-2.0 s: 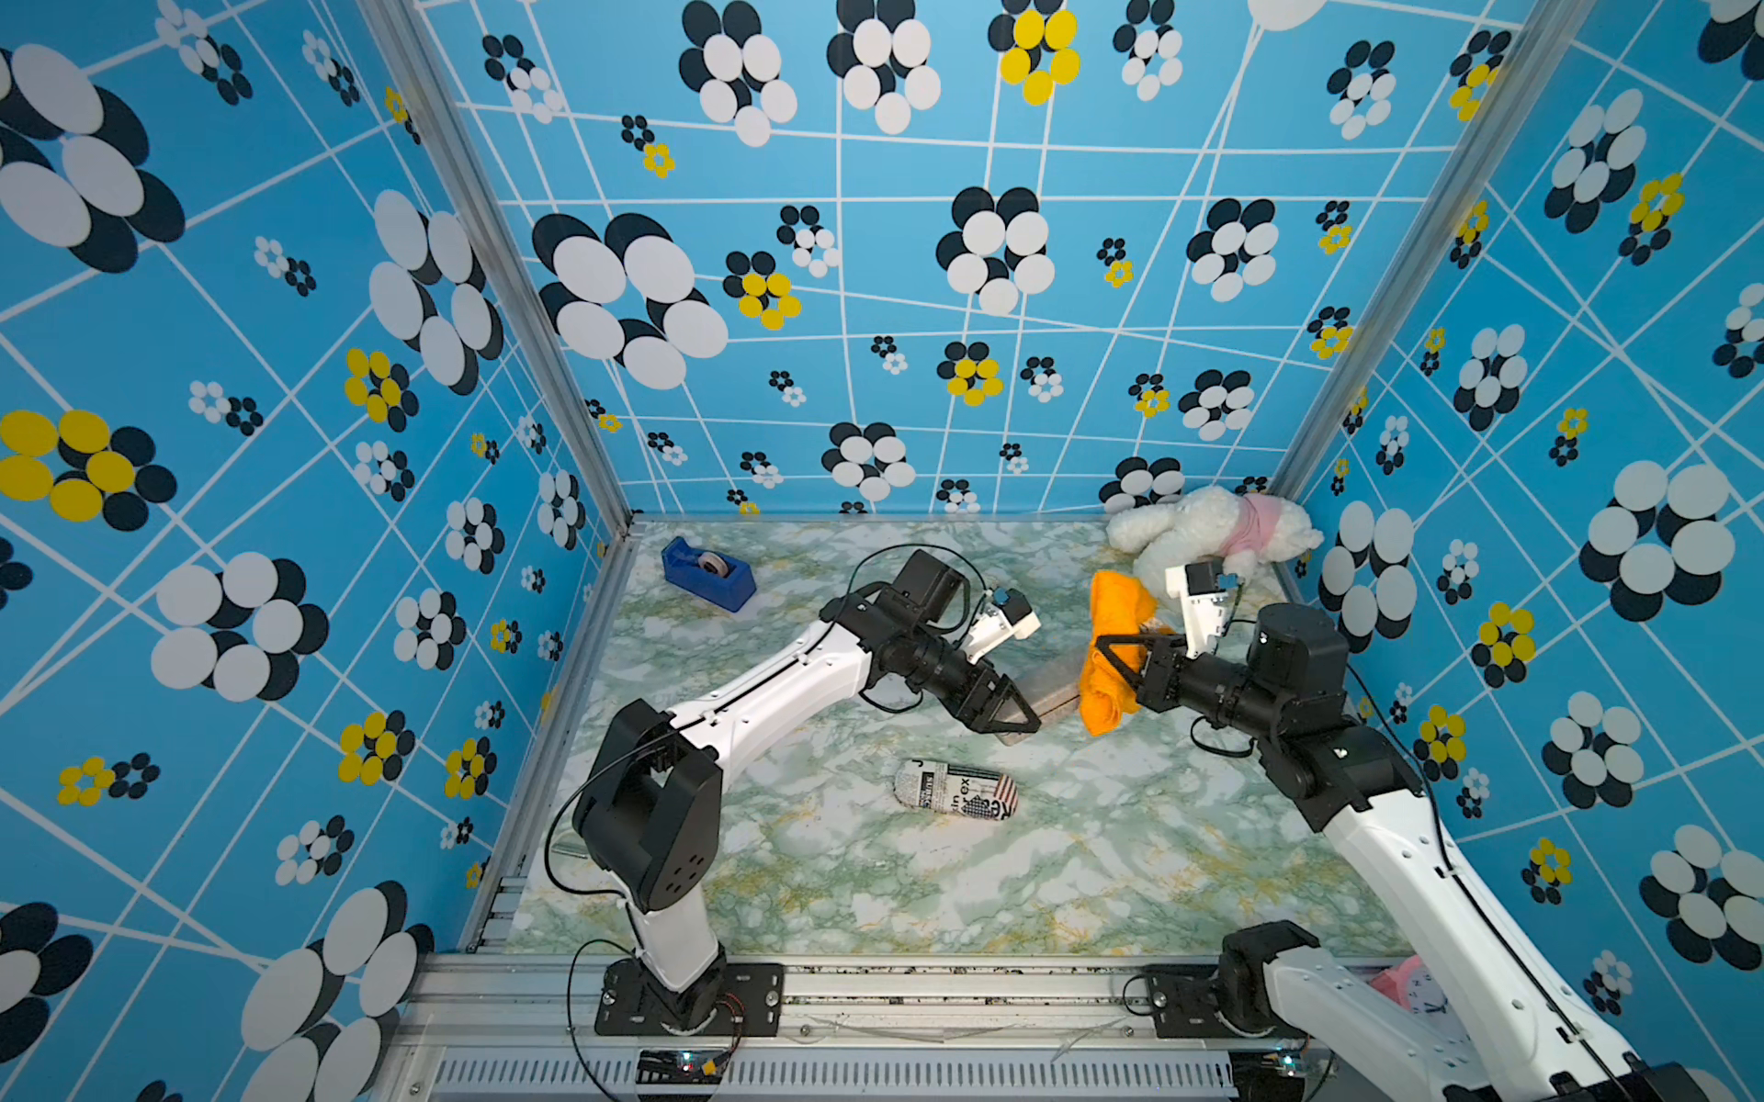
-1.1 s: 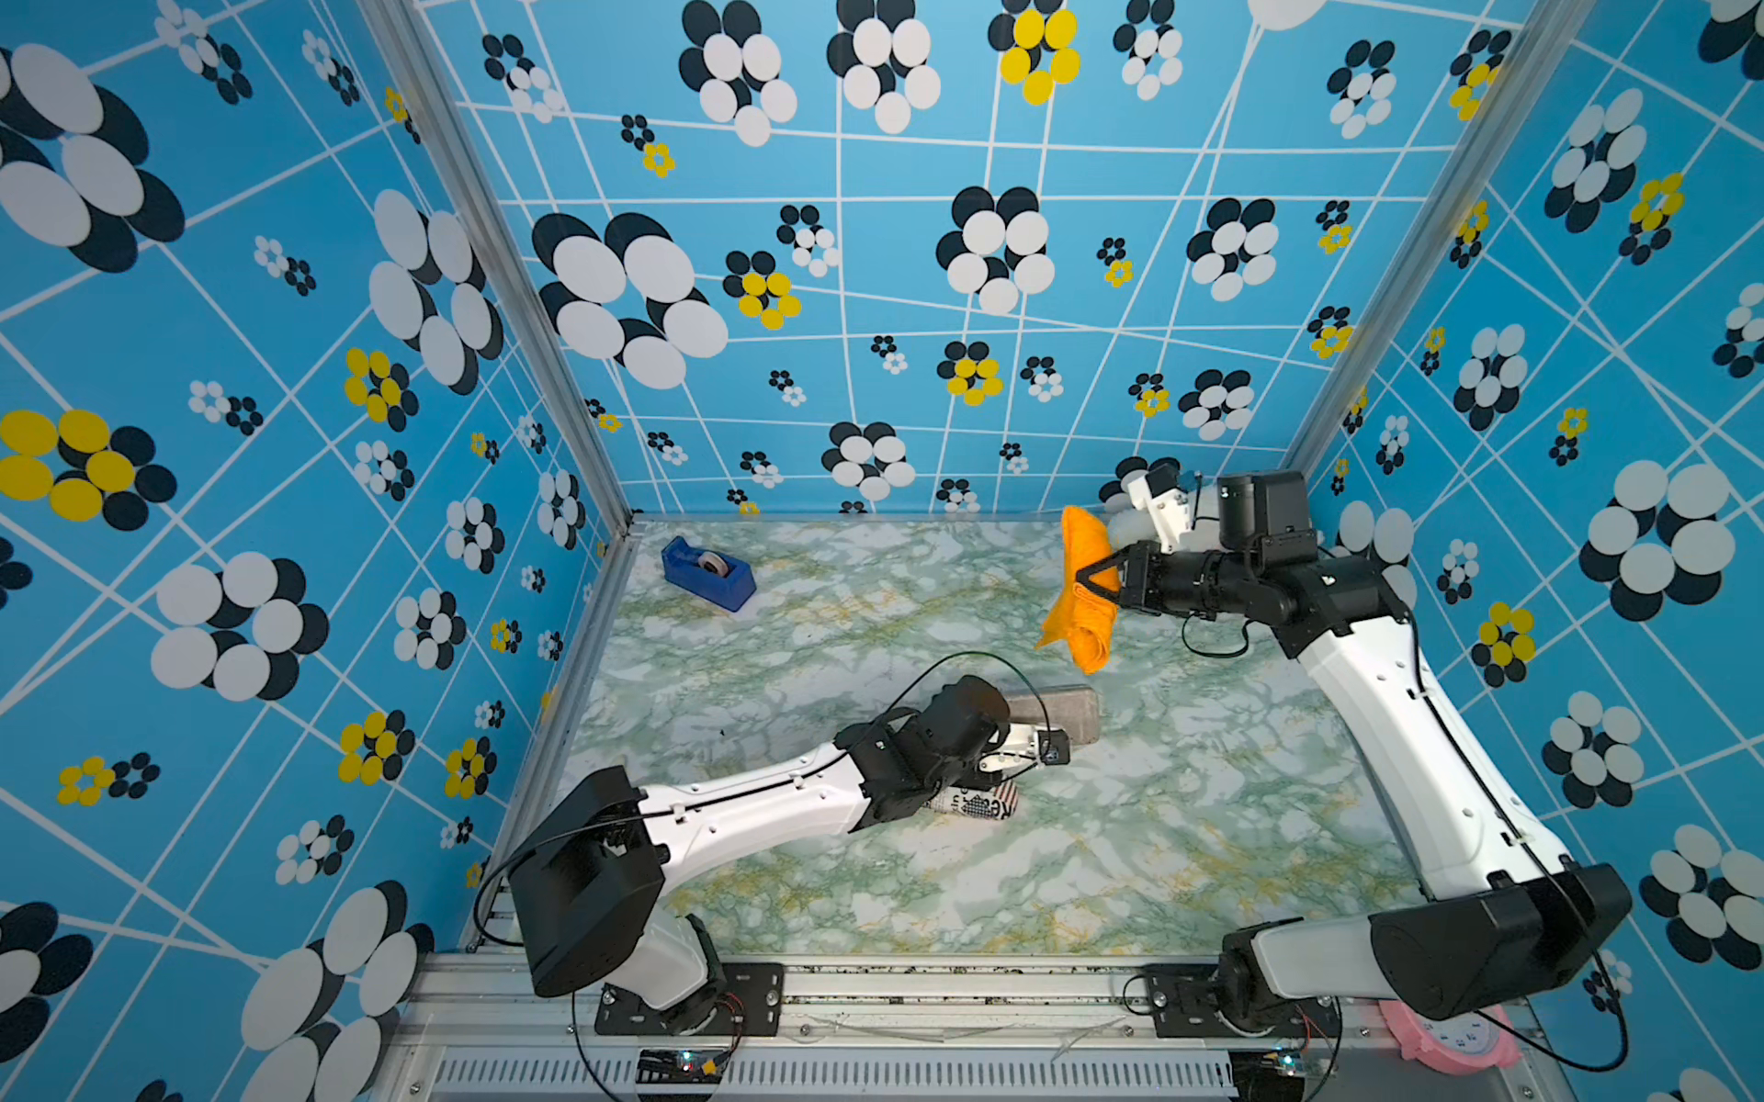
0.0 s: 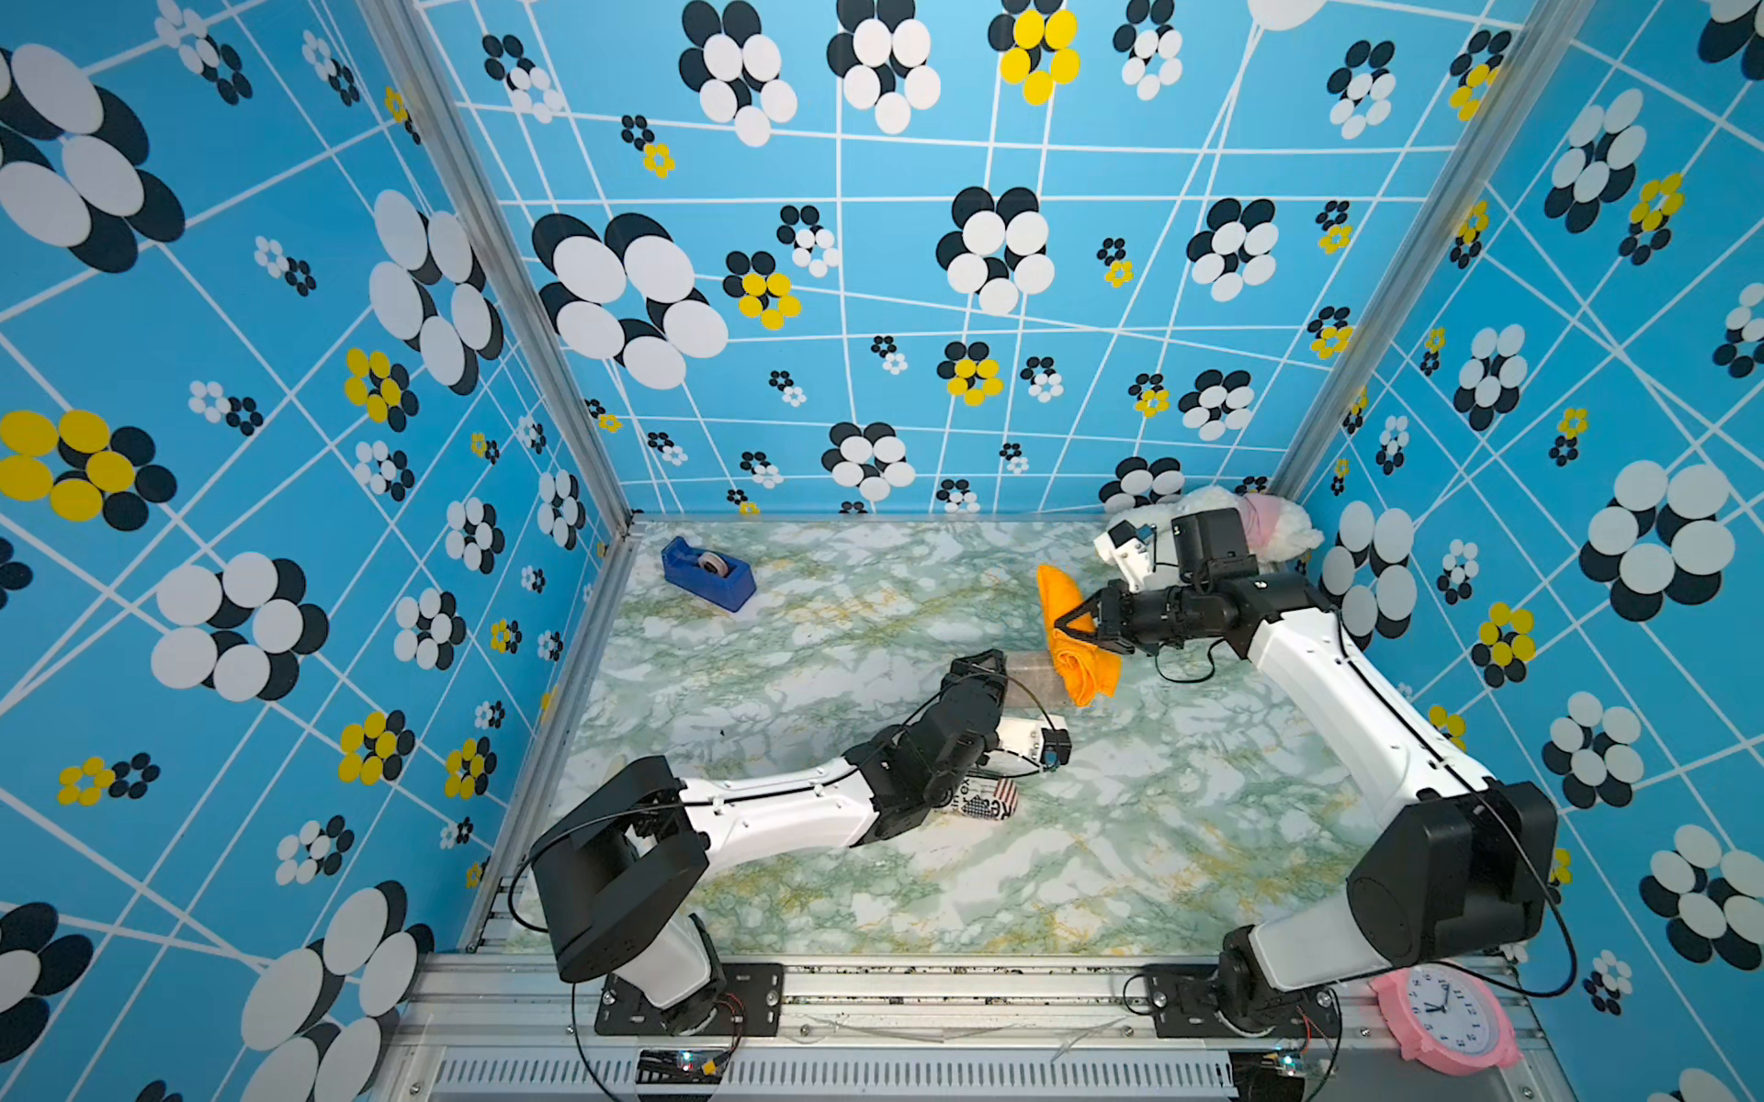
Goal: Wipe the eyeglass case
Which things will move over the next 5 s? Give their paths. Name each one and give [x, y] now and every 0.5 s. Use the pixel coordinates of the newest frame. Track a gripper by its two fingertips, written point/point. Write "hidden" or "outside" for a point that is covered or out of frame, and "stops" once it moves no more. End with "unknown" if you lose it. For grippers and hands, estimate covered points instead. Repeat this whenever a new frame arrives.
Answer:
gray eyeglass case: [1028, 686] [1034, 683] [1000, 651] [987, 656] [986, 678] [982, 687] [968, 671] [964, 640] [997, 599] [1025, 571] [1029, 560]
orange cloth: [1075, 636] [1047, 639] [1087, 656] [1077, 657] [1054, 669] [1050, 660] [1043, 670] [1054, 678] [1076, 646] [1059, 614] [1070, 570]
robot's left gripper: [998, 652]/[990, 694] [1005, 648]/[995, 687] [943, 607]/[955, 652] [936, 653]/[957, 704] [934, 668]/[953, 721] [935, 674]/[953, 726] [940, 680]/[959, 733] [910, 643]/[944, 683] [974, 636]/[998, 646] [1008, 610]/[1012, 598] [1023, 620]/[1026, 608]
robot's right gripper: [1056, 628]/[1060, 630] [1033, 631]/[1035, 633] [1088, 681]/[1092, 683] [1090, 621]/[1092, 622] [1043, 640]/[1045, 641] [1039, 662]/[1040, 664] [1027, 633]/[1028, 635] [1055, 665]/[1056, 665] [1074, 639]/[1077, 637] [1047, 630]/[1051, 627] [1073, 545]/[1078, 542]

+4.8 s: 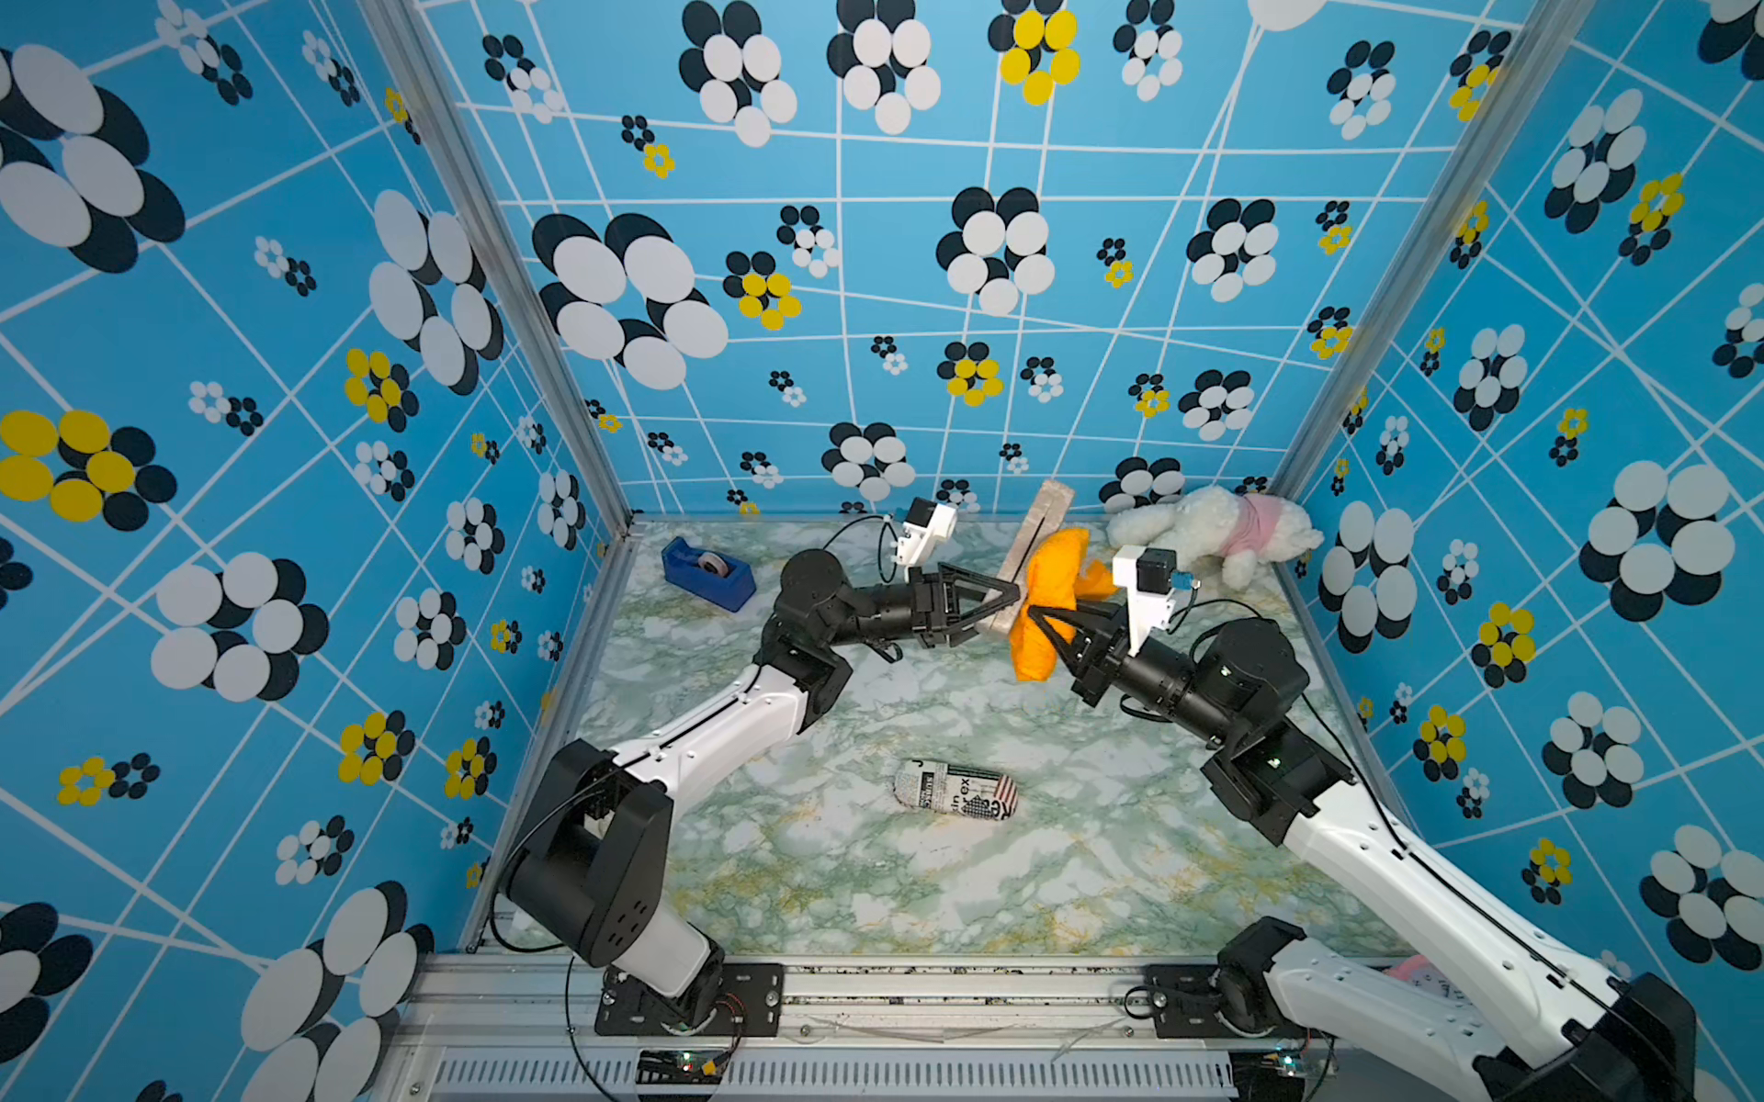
orange cloth: [1050, 601] [1100, 523] [1061, 575] [1074, 517] [1026, 623] [1034, 604] [1034, 593] [1038, 613] [1063, 636] [1080, 650] [1085, 650]
robot's left gripper: [1017, 610]/[1019, 595] [1025, 620]/[1025, 608] [1020, 605]/[1017, 591] [1016, 609]/[1013, 600] [1005, 599]/[1004, 584] [1001, 581]/[999, 562] [1005, 595]/[1004, 578] [993, 585]/[1001, 566] [911, 669]/[950, 645] [875, 718]/[914, 691] [899, 715]/[931, 683]
robot's right gripper: [1033, 605]/[1037, 601] [1072, 536]/[1076, 533] [1037, 592]/[1040, 589] [1055, 515]/[1058, 511] [1010, 634]/[1011, 629] [1005, 623]/[1006, 619] [1028, 574]/[1029, 571] [1007, 652]/[1008, 649] [1077, 626]/[1080, 625] stops

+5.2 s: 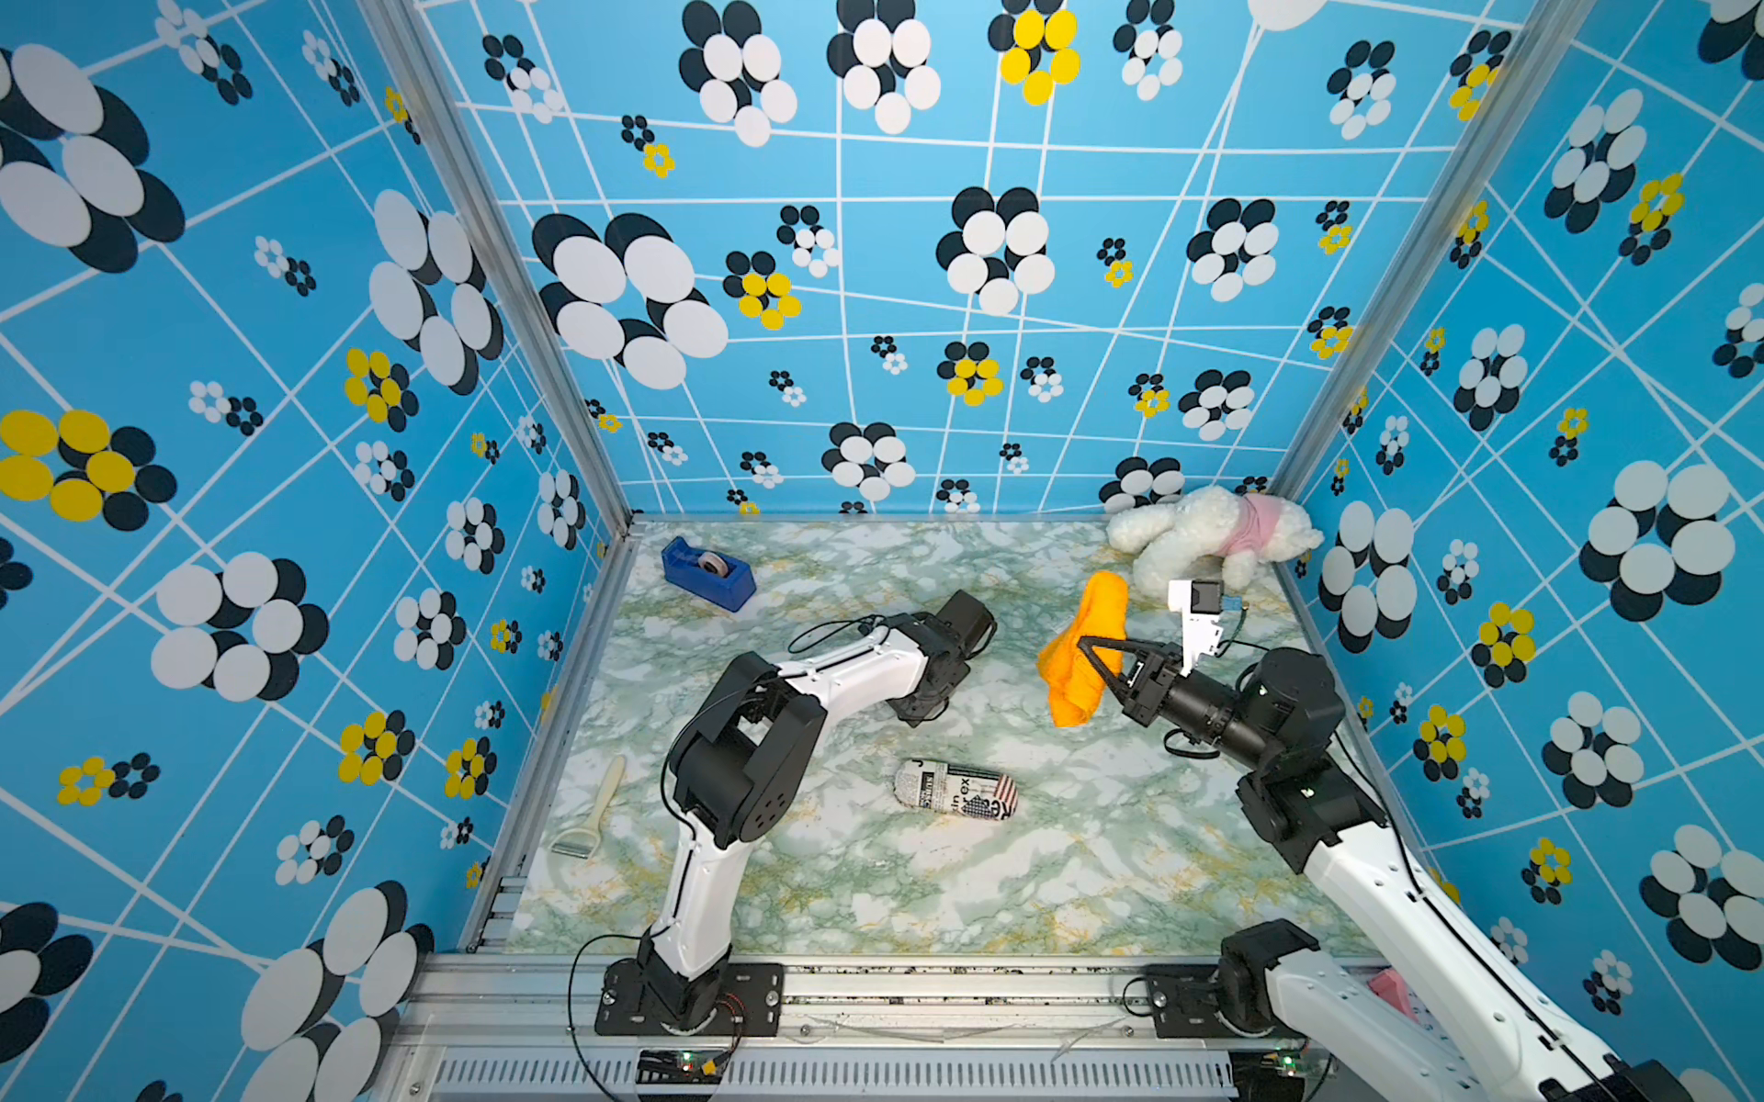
robot's left gripper: [909, 706]/[940, 674] [919, 714]/[959, 674] [897, 691]/[958, 662] [886, 615]/[920, 668] [909, 639]/[906, 700] [907, 640]/[898, 700] [913, 636]/[903, 694] [915, 645]/[908, 696] [927, 664]/[926, 706] [963, 682]/[965, 724] [945, 688]/[950, 735]

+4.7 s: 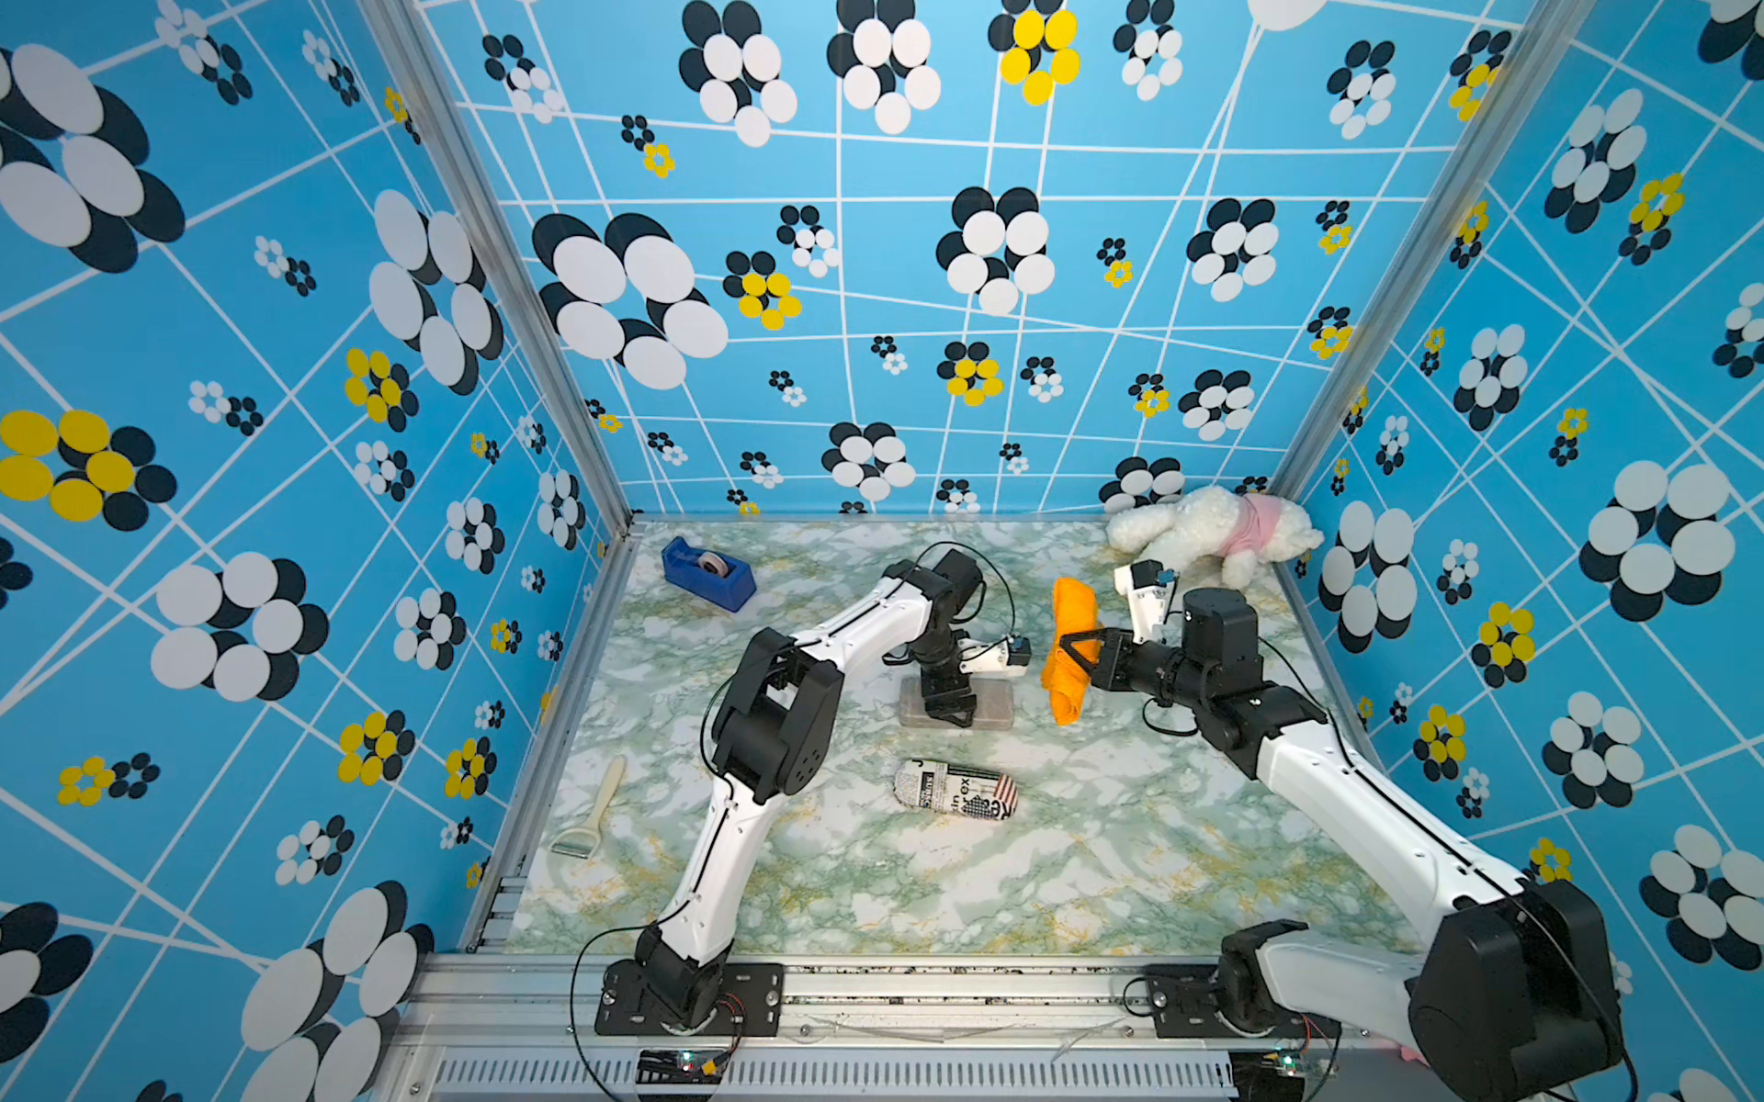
gray eyeglass case: [956, 703] [956, 703] [956, 703] [956, 703] [959, 704] [973, 710] [985, 711] [999, 710] [1010, 703] [1026, 688] [1028, 668]
orange cloth: [1069, 650] [1072, 639] [1072, 639] [1068, 639] [1058, 647] [1031, 689] [1023, 699] [1058, 704] [1062, 703] [1116, 673] [1100, 675]
robot's left gripper: [964, 682]/[968, 726] [925, 681]/[930, 727] [918, 686]/[922, 730] [927, 687]/[930, 727] [928, 691]/[933, 731] [951, 698]/[958, 740] [963, 692]/[973, 734] [979, 689]/[988, 733] [985, 689]/[994, 735] [990, 677]/[1009, 716] [1004, 678]/[1030, 704]
robot's right gripper: [1063, 640]/[1067, 641] [1065, 629]/[1069, 629] [1065, 629]/[1069, 630] [1066, 629]/[1070, 630] [1047, 636]/[1051, 637] [1011, 669]/[1015, 671] [998, 679]/[1001, 682] [1036, 689]/[1039, 691] [1057, 687]/[1061, 689] [1111, 668]/[1115, 669] [1068, 693]/[1073, 692]

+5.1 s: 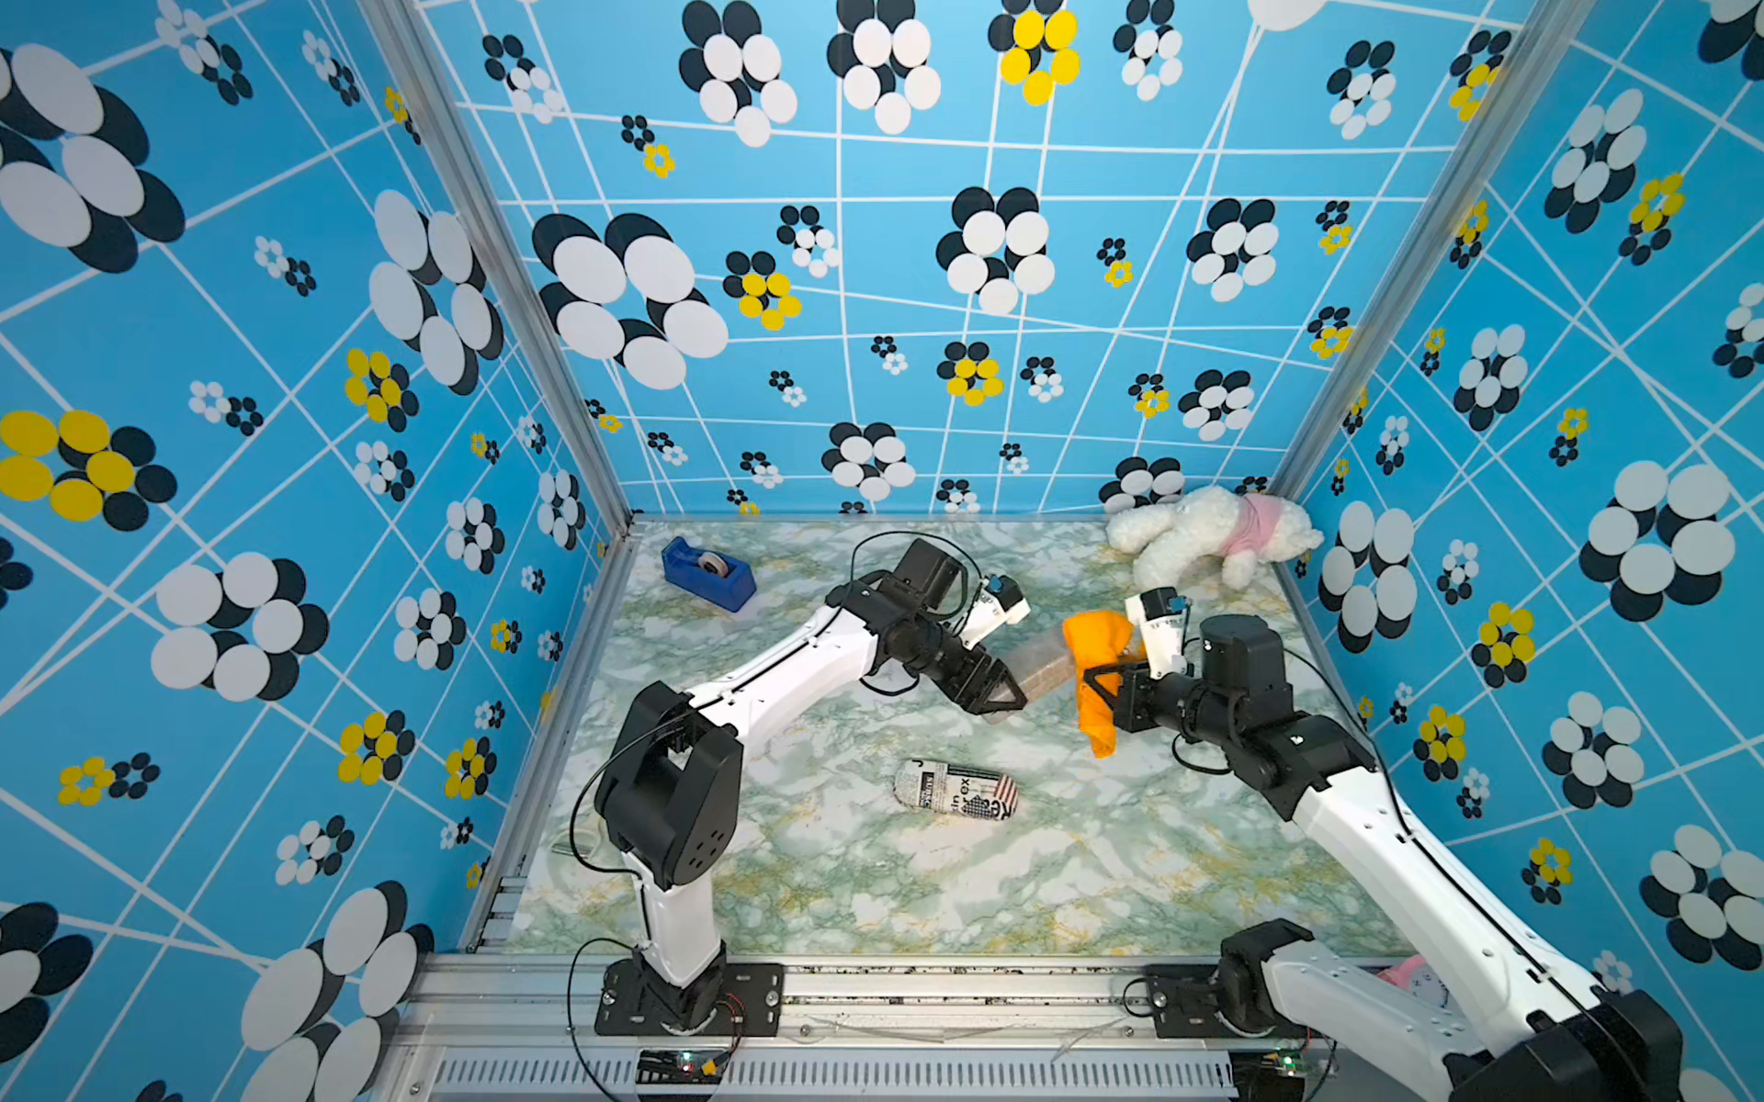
gray eyeglass case: [1028, 664] [1024, 681] [1037, 691] [1042, 696] [1036, 689] [1035, 681] [1034, 674] [1021, 670] [1005, 667] [990, 665] [987, 661]
orange cloth: [1097, 675] [1068, 681] [1102, 656] [1118, 622] [1083, 603] [1069, 616] [1056, 628] [1054, 638] [1055, 647] stops
robot's left gripper: [997, 681]/[1024, 705] [993, 696]/[1021, 718] [996, 711]/[1021, 733] [973, 703]/[993, 753] [1015, 653]/[1007, 693] [1024, 640]/[1010, 673] [1011, 636]/[997, 669] [984, 621]/[978, 657] [944, 624]/[959, 673] [937, 650]/[952, 700] [939, 645]/[955, 696]
robot's right gripper: [1088, 674]/[1093, 673] [1043, 683]/[1047, 682] [1123, 635]/[1127, 636] [1136, 589]/[1140, 590] [1078, 589]/[1082, 591] [1047, 622]/[1051, 624] [1057, 623]/[1061, 624] [1111, 645]/[1115, 647] [1109, 607]/[1112, 609] [1047, 635]/[1048, 637] [1045, 646]/[1046, 648]

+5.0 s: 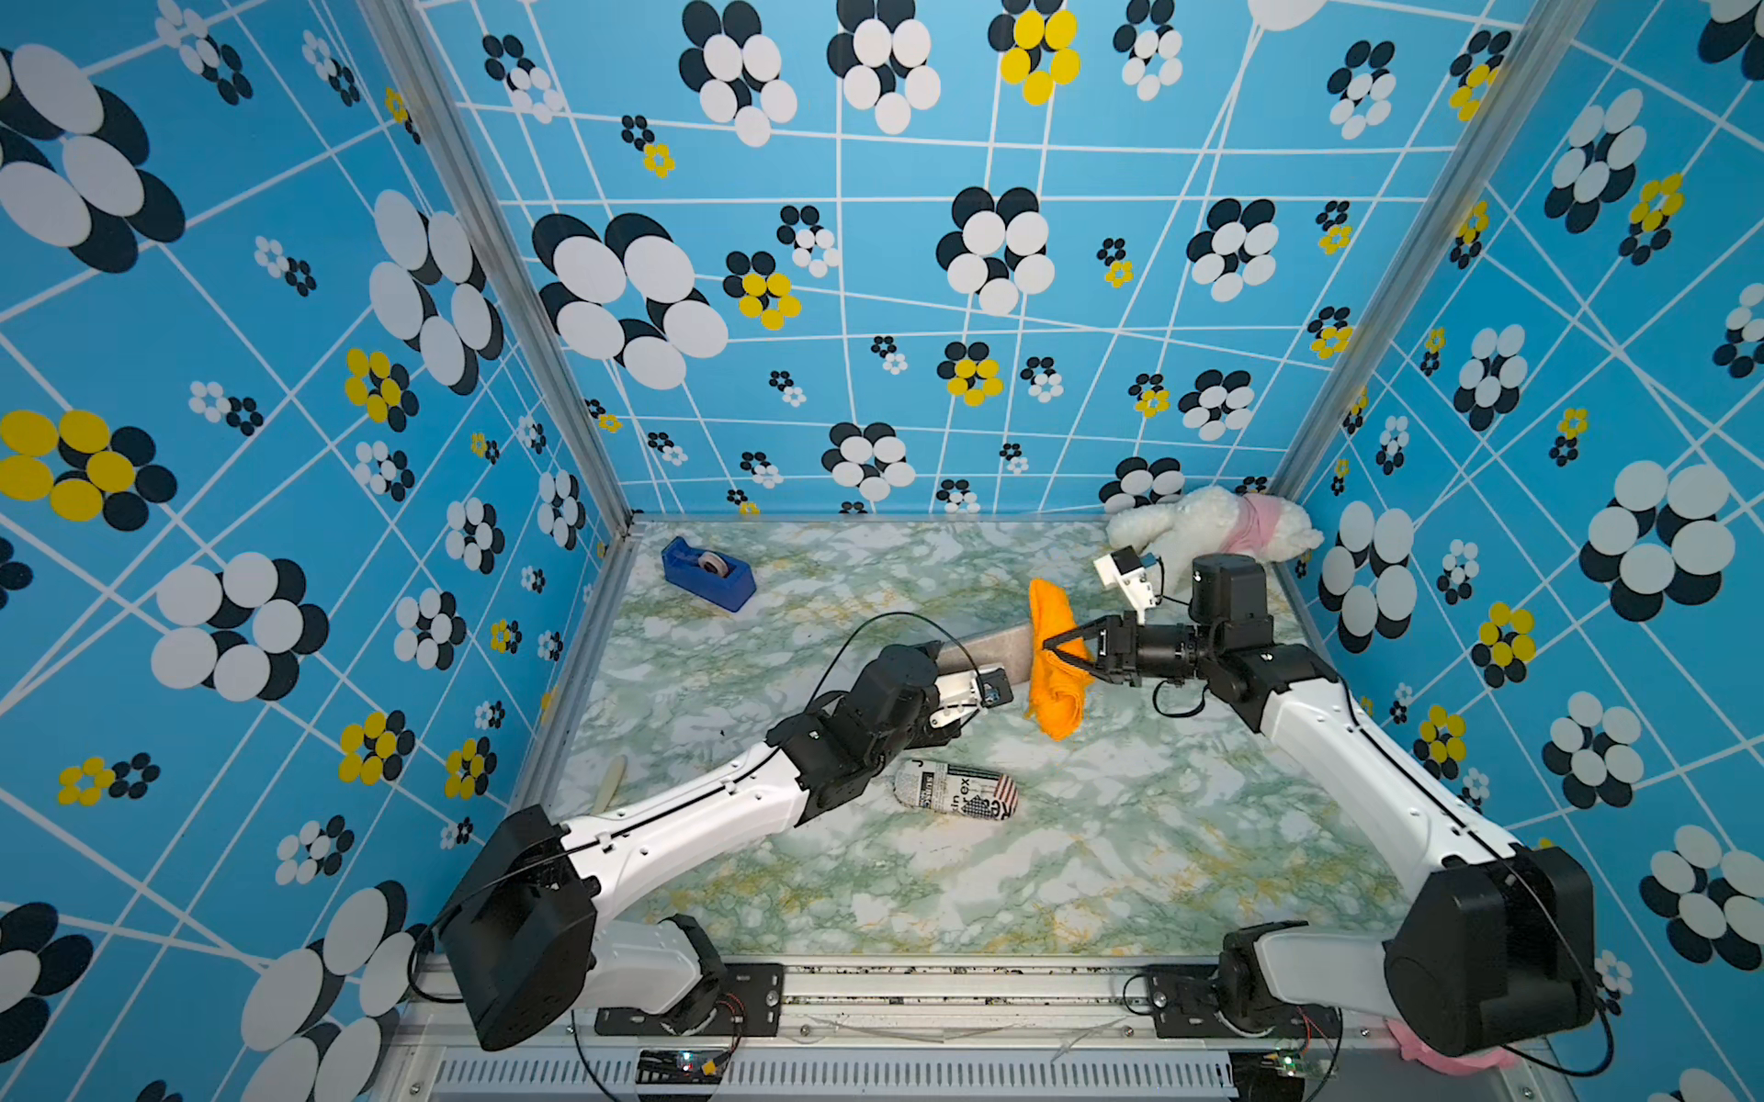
gray eyeglass case: [987, 661] [995, 661] [981, 620] [965, 650] [958, 656] [966, 658] [968, 678] [965, 697] stops
orange cloth: [1056, 658] [1042, 653] [1028, 625] [1066, 569] [1089, 561] [1112, 641] [1122, 705] [1113, 736] stops
robot's left gripper: [939, 645]/[955, 696] [936, 649]/[960, 701] [938, 626]/[971, 670] [949, 663]/[975, 706] [926, 647]/[948, 691] [936, 643]/[942, 686] [938, 671]/[938, 712] [935, 682]/[934, 721] [936, 677]/[937, 718] [941, 661]/[947, 717] [816, 596]/[875, 628]
robot's right gripper: [1045, 647]/[1046, 648] [1039, 638]/[1041, 640] [1030, 605]/[1029, 607] [1062, 551]/[1059, 553] [1086, 540]/[1086, 543] [1121, 620]/[1126, 622] [1106, 708]/[1112, 706] [1091, 722]/[1100, 721] [1069, 715]/[1108, 709] [1061, 686]/[1118, 680] [1112, 625]/[1187, 615]

